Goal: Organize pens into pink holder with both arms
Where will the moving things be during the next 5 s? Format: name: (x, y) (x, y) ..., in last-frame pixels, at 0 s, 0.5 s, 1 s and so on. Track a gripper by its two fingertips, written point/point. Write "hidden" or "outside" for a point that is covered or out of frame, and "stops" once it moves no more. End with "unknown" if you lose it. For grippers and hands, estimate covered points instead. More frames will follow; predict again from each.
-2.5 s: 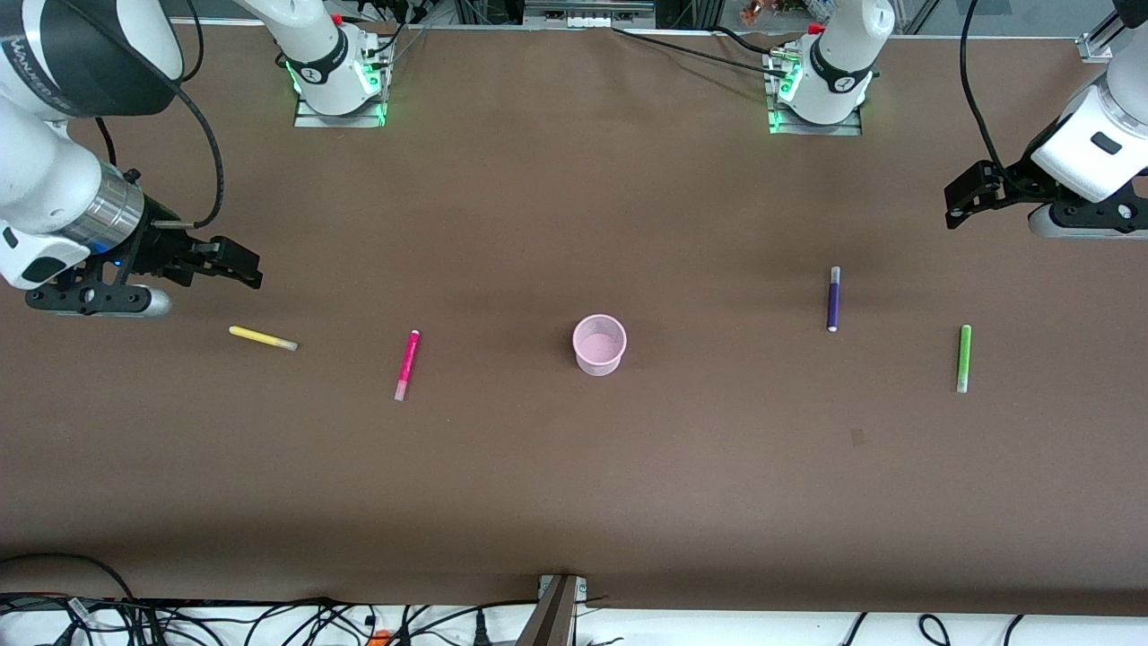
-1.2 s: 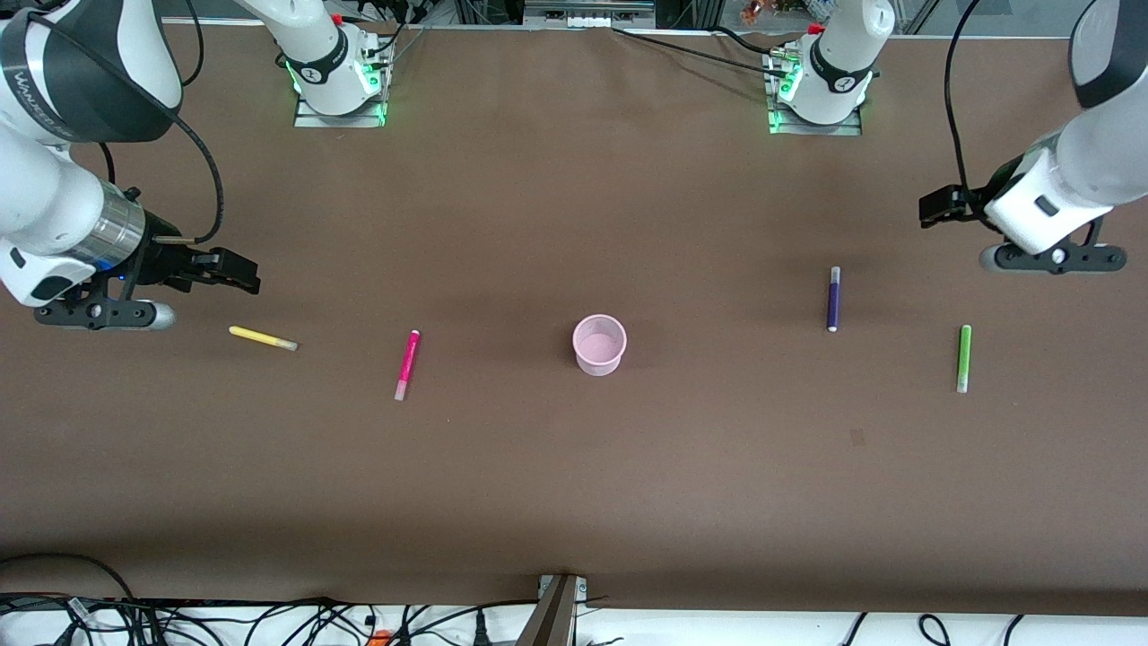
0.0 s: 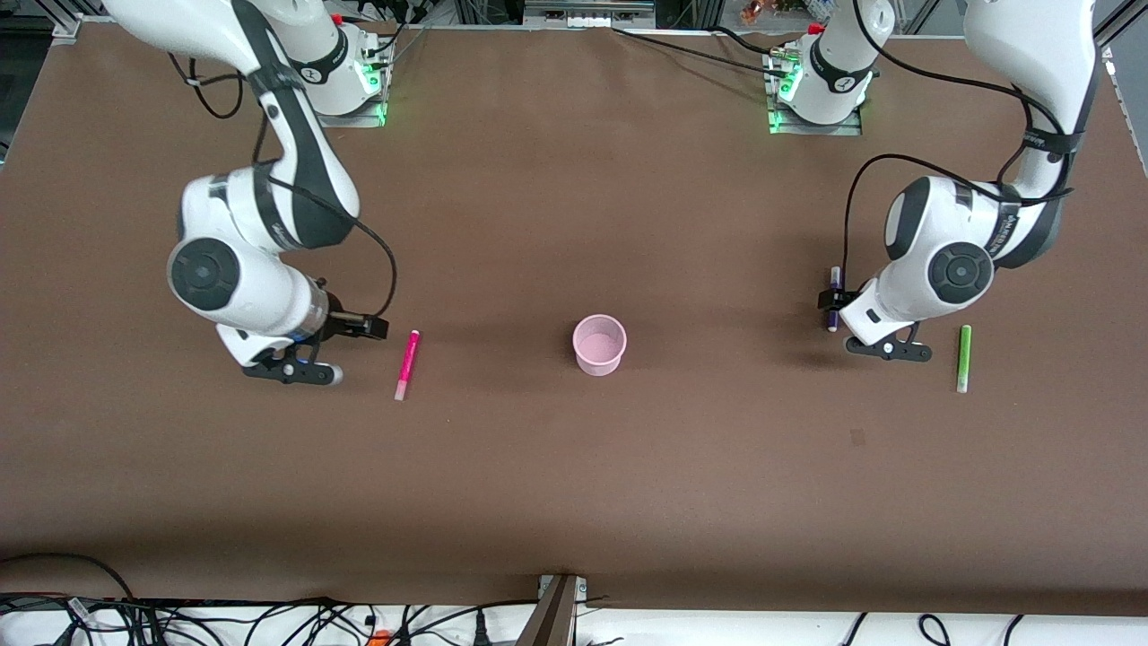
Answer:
pink pen: (407, 364) (407, 364) (407, 364) (407, 364) (408, 364) (410, 360) (409, 343) (410, 314) (415, 304) (425, 306) (456, 306)
purple pen: (834, 298) hidden hidden hidden hidden hidden hidden (593, 354) (587, 353) (589, 348) (590, 345)
robot's left gripper: (829, 307)/(879, 313) (814, 318)/(861, 328) (821, 321)/(849, 327) (829, 315)/(837, 317) (823, 316)/(833, 318) (763, 320)/(773, 325) (651, 341)/(661, 347) (583, 360)/(591, 368) (572, 355)/(578, 364) (562, 342)/(578, 369) (606, 295)/(636, 343)
robot's right gripper: (324, 327)/(376, 333) (374, 330)/(420, 341) (396, 341)/(439, 353) (402, 349)/(438, 359) (409, 347)/(428, 352) (413, 349)/(421, 351) (414, 326)/(423, 328) (407, 292)/(415, 296) (418, 286)/(425, 290) (430, 288)/(438, 293) (464, 285)/(470, 292)

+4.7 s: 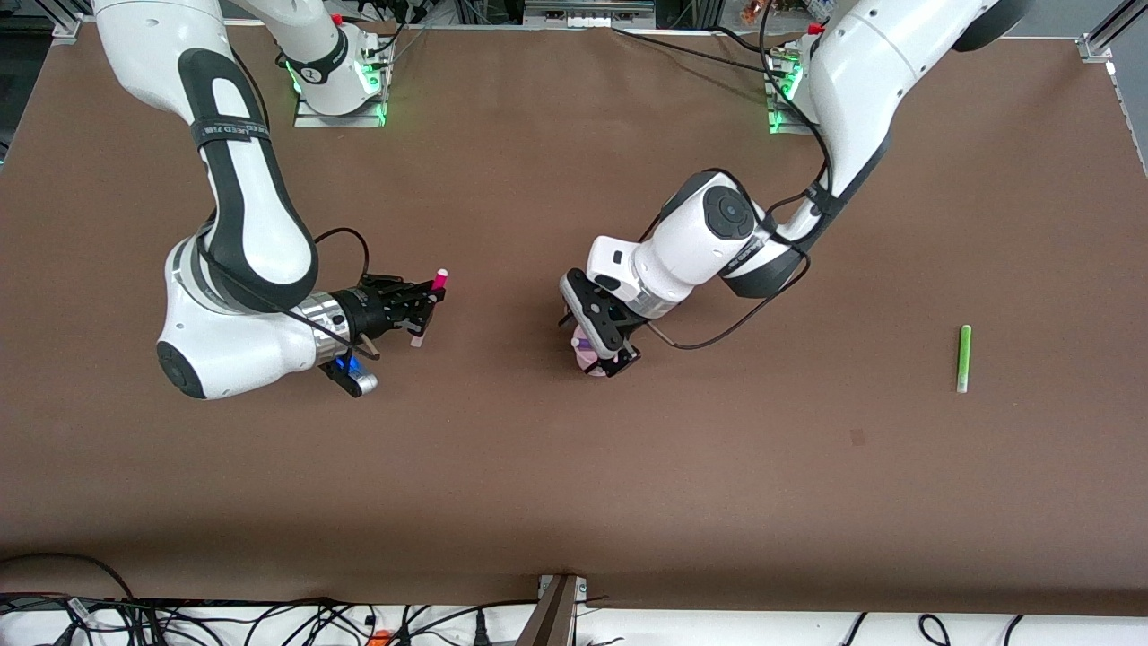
pink pen: (429, 307) (476, 308) (555, 316) (608, 316) (621, 316) (620, 317) (615, 326) (607, 343) stops
robot's left gripper: (563, 328)/(586, 369) (651, 264)/(689, 308) (775, 237)/(834, 262) (924, 247)/(997, 256) (985, 254)/(1059, 252) (974, 211)/(1051, 209) (965, 210)/(1041, 209) stops
robot's right gripper: (435, 287)/(442, 293) (484, 288)/(490, 295) (561, 297)/(565, 307) (624, 298)/(627, 307) (633, 298)/(636, 307) (635, 296)/(638, 305) (631, 299)/(635, 308) (624, 293)/(635, 319) (599, 284)/(615, 313) (521, 279)/(553, 311) (459, 275)/(502, 301)

